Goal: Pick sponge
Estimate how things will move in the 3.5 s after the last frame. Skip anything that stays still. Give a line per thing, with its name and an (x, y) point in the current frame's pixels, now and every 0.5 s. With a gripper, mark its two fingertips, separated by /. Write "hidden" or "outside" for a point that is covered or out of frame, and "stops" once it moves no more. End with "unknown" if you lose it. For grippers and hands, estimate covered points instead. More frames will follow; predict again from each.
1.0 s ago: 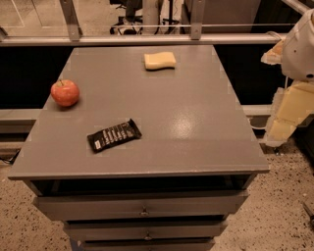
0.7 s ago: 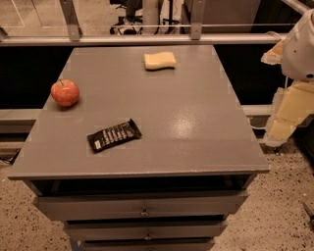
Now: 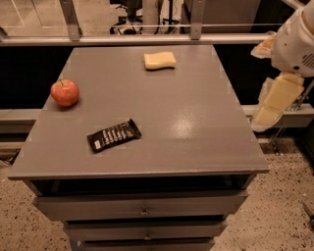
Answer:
robot gripper: (258, 129)/(254, 123) (213, 103)/(211, 96) (167, 85)/(167, 78) (160, 81)/(161, 75) (153, 78)/(156, 71) (150, 75)/(154, 67) (156, 71)/(158, 62) (160, 64)/(162, 57)

